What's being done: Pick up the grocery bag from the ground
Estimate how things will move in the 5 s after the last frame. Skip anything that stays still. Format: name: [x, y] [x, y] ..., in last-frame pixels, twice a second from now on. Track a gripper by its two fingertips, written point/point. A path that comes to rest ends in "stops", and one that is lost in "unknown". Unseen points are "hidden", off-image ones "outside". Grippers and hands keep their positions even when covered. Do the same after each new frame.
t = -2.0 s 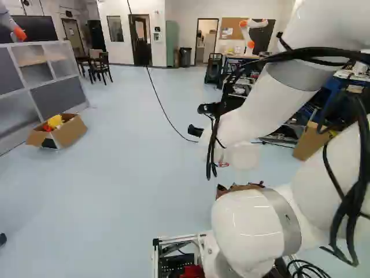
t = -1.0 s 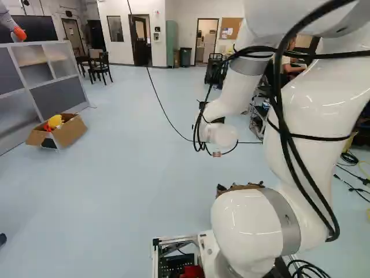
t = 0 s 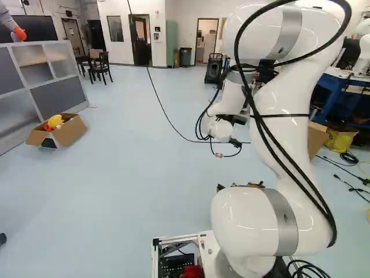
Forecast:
robot's right gripper: [213, 137]/[233, 145] [220, 144]/[238, 155] [226, 152]/[242, 165] [231, 159]/[244, 174] [237, 165]/[248, 182] [236, 169]/[247, 186] [235, 173]/[245, 189] [234, 176]/[244, 192] [233, 179]/[243, 195] [232, 182]/[241, 197] [236, 190]/[237, 192]

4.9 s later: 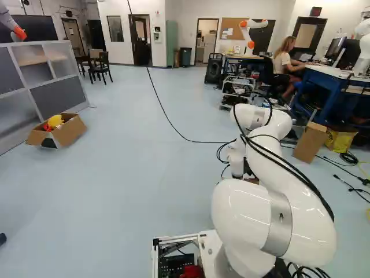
brown paper grocery bag: [238, 203] [237, 202] [237, 202] [237, 202] [236, 202] [235, 203] [234, 204] [233, 204] [230, 205] [227, 204] [226, 200]
robot's right gripper: [235, 189]/[238, 193] [237, 189]/[237, 190] [238, 188]/[239, 188] [239, 187]/[239, 188] [239, 186]/[239, 187] [238, 187]/[239, 187] [239, 189]/[239, 190] [237, 192]/[238, 193] [234, 195]/[235, 196] [230, 196]/[231, 196] [230, 194]/[231, 194]

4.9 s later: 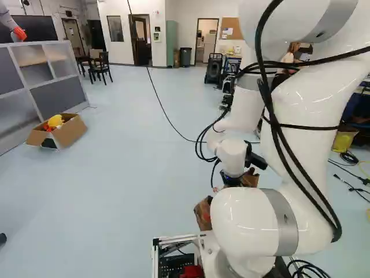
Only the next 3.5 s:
brown paper grocery bag: [226, 202] [225, 194] [224, 185] [217, 164] [208, 146] [200, 133] [196, 127] [195, 125]
robot's right gripper: [230, 194]/[231, 195] [229, 188]/[230, 188] [227, 175]/[228, 175] [221, 156]/[222, 157] [213, 140]/[213, 140] [206, 130]/[207, 130] [202, 126]/[203, 126] [202, 125]/[203, 125]

